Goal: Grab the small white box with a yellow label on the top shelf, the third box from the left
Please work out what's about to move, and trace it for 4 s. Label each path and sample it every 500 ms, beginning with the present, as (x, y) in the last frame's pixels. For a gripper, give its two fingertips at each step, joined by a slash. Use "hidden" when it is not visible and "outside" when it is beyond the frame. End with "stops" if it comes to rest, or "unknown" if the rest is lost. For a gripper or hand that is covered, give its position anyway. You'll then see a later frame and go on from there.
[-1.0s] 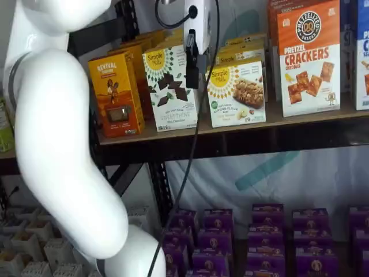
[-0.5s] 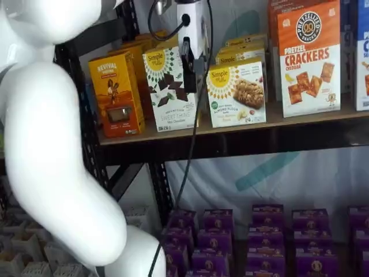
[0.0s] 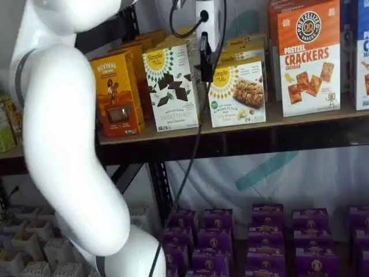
small white and yellow almond flour bars box: (236, 93) (236, 93) (236, 93) (236, 93) (236, 93) (236, 93) (235, 92) (230, 92) (218, 93)
gripper: (208, 80)/(214, 60) (223, 86)/(228, 68) (228, 90)/(232, 75) (229, 90)/(233, 78) (229, 90)/(232, 79) (229, 87)/(231, 79) (229, 85)/(230, 79) (225, 84)/(226, 78) (209, 83)/(212, 78)

